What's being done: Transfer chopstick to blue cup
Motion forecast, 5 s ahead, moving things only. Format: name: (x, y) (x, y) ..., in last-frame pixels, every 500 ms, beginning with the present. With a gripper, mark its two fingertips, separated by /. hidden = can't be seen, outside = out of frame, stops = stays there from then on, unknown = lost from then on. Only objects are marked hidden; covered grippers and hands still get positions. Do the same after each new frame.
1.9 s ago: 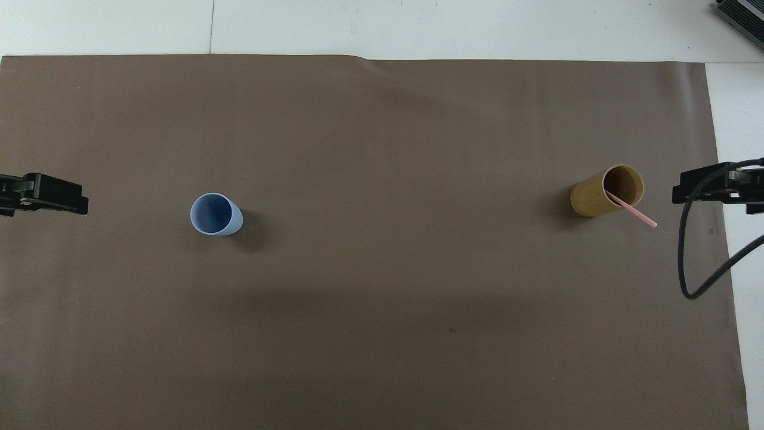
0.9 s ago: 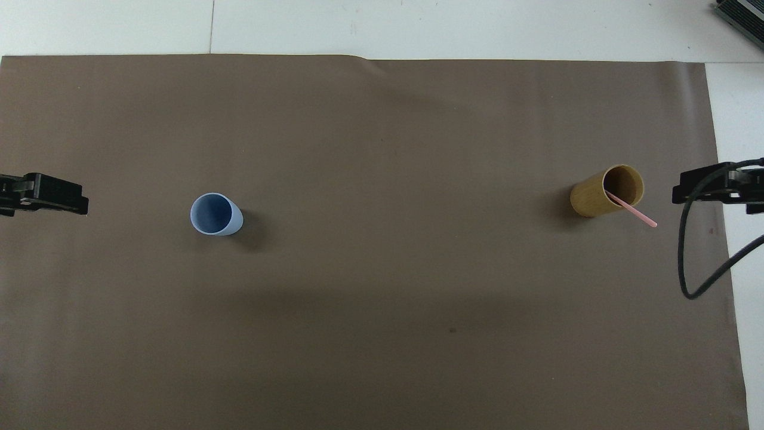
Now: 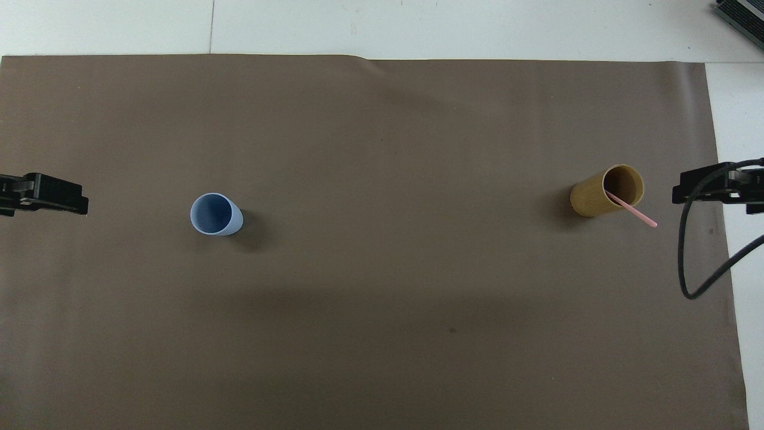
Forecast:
blue cup: (216, 215) (216, 215) (216, 215) (216, 215) (216, 215) (216, 215) (213, 213) (252, 207) (337, 222) (394, 225) (410, 228)
robot's left gripper: (78, 204)/(8, 207) (78, 205)/(8, 207) (87, 215)/(17, 217) (130, 178)/(70, 183) (198, 205)/(150, 207) (217, 223)/(176, 224) (193, 215)/(190, 215) (216, 202)/(213, 202) (317, 222)/(315, 222) (374, 220)/(372, 219) (390, 227)/(388, 227)

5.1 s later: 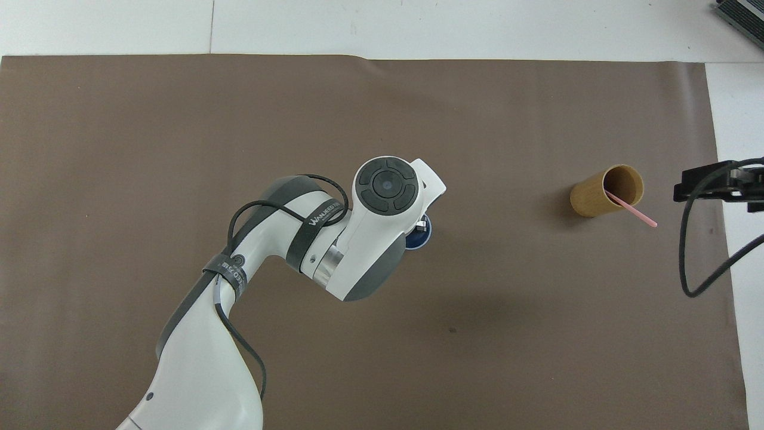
pink chopstick: (624, 204) (624, 204) (624, 204) (622, 203) (637, 188) (674, 203) (556, 220) (438, 216) hidden (417, 238) (409, 248)
robot's left gripper: (390, 227)/(388, 227) (397, 213)/(365, 214) (325, 162)/(271, 171) (208, 164)/(150, 170) (91, 194)/(28, 195) (53, 213)/outside (58, 214)/outside (55, 218)/outside (47, 218)/outside stops
robot's right gripper: (749, 204)/(680, 194) (713, 200)/(651, 191) (688, 216)/(636, 210) (655, 226)/(632, 224) (663, 217)/(658, 217) (711, 236)/(706, 235) (574, 251)/(569, 248) (437, 249)/(433, 244) (413, 263)/(410, 260) (419, 246)/(408, 234) (488, 220)/(446, 187)

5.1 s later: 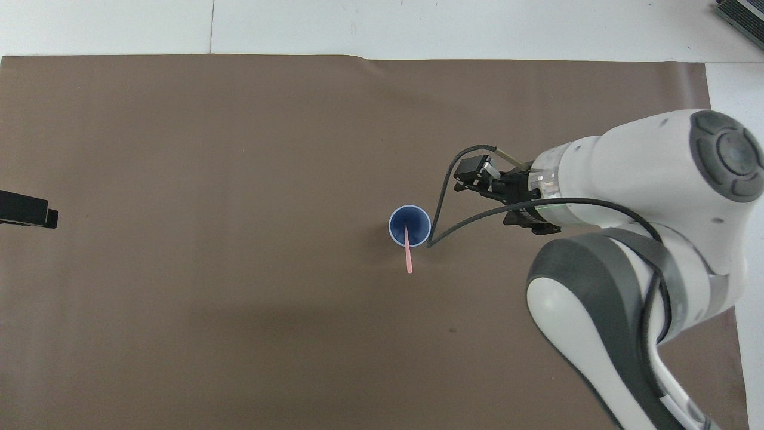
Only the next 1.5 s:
robot's right gripper: (504, 216)/(460, 185) (627, 210)/(568, 200) (705, 217)/(635, 205) (726, 212)/(656, 203)

